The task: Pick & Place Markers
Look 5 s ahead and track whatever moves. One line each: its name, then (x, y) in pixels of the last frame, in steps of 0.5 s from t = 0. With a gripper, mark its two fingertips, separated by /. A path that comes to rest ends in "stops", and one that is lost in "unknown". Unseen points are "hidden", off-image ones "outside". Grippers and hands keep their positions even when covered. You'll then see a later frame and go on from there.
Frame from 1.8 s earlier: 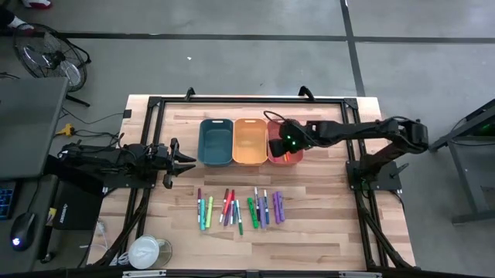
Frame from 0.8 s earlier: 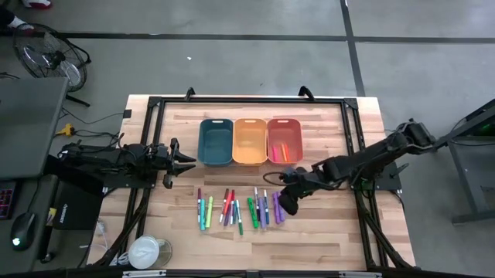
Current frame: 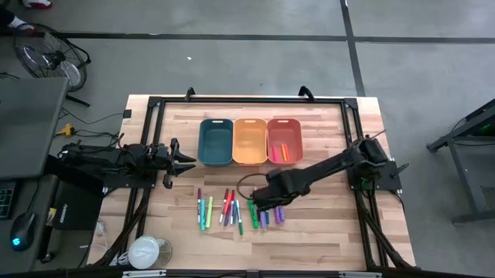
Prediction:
lavender marker: (281, 206) (281, 206) (282, 206) (282, 205) (283, 205) (283, 201) (283, 198) (274, 184) (260, 161) (252, 147) (252, 146)
robot's right gripper: (278, 198)/(284, 195) (279, 205)/(286, 203) (280, 205)/(286, 203) (281, 205)/(287, 203) (282, 203)/(287, 202) (284, 202)/(287, 201) (284, 198)/(286, 198) (269, 190)/(271, 189) (253, 162)/(256, 161) (248, 145)/(251, 144) (249, 146)/(252, 145)

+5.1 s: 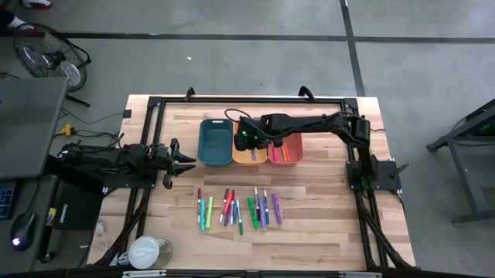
robot's right gripper: (250, 146)/(254, 145) (252, 147)/(255, 146) (251, 147)/(255, 147) (247, 146)/(255, 145) (267, 169)/(276, 166) (278, 192)/(287, 189) (275, 203)/(285, 200) (272, 210)/(280, 207) (275, 210)/(282, 208) (278, 208)/(280, 207) (276, 206)/(279, 205)

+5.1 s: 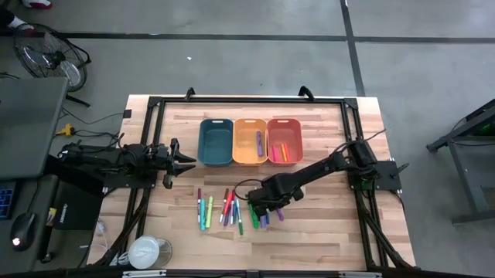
bright purple marker: (277, 206) (268, 193) (256, 169) (251, 149) (249, 146) (250, 148) (251, 149) (254, 150) hidden (253, 150) (254, 150)
white pen with green cap: (239, 217) (239, 217) (239, 217) (239, 217) (241, 217) (246, 216) (250, 216) stops
robot's right gripper: (275, 205)/(278, 204) (264, 194)/(267, 193) (249, 163)/(251, 162) (249, 143)/(251, 143) (249, 147)/(252, 147) (252, 148)/(256, 148) (250, 151)/(256, 150) (249, 159)/(256, 157) (252, 179)/(259, 176) (262, 189)/(269, 186) (264, 196)/(271, 194)

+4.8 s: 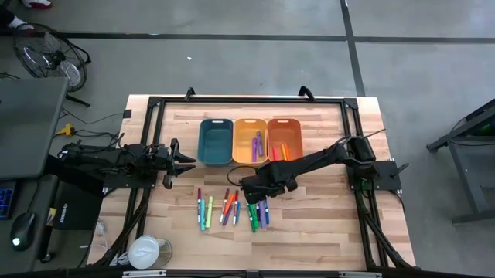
white pen with dark blue cap: (266, 207) (266, 207) (267, 207) (269, 207) (270, 207) (272, 207) (273, 205) (269, 200) (257, 186) (240, 168) (223, 149)
robot's right gripper: (265, 194)/(272, 192) (265, 197)/(272, 195) (264, 198)/(271, 196) (267, 200)/(272, 198) (269, 200)/(273, 199) (271, 200)/(272, 199) (271, 199)/(272, 198) (266, 192)/(267, 192) (252, 178)/(253, 178) (233, 155)/(233, 155) (220, 138)/(221, 138)

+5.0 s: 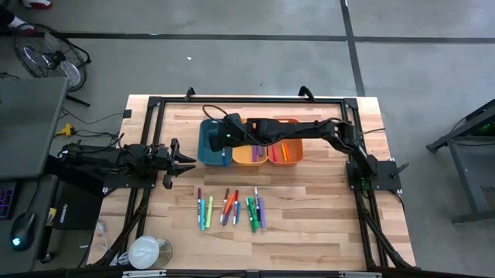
white pen with dark blue cap: (223, 149) (220, 148) (219, 148) (217, 149) (214, 149) (210, 150) stops
robot's right gripper: (220, 138)/(221, 138) (217, 134)/(218, 134) (218, 137)/(219, 137) (217, 137)/(219, 137) (215, 137)/(221, 136) (222, 150)/(228, 148) (240, 174)/(248, 171) (251, 186)/(259, 183) (252, 192)/(260, 190) (253, 196)/(261, 194) (256, 198)/(262, 196)

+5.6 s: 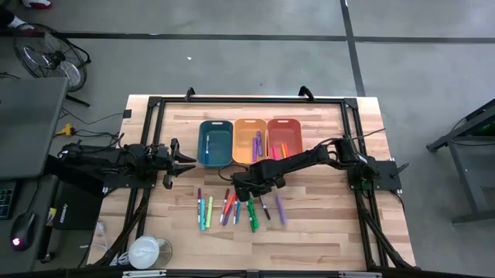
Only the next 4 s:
white pen with black cap: (263, 204) (263, 205) (263, 205) (258, 198) (243, 179) (228, 160) (215, 145) (212, 147) (212, 148)
light purple marker: (281, 209) (306, 204) (329, 198) (350, 194) stops
robot's right gripper: (260, 197)/(261, 197) (259, 197)/(260, 197) (257, 196)/(258, 195) (251, 187)/(252, 187) (233, 164)/(234, 164) (217, 136)/(217, 135) (213, 135)/(214, 135) (216, 137)/(218, 136) (215, 140)/(218, 139)

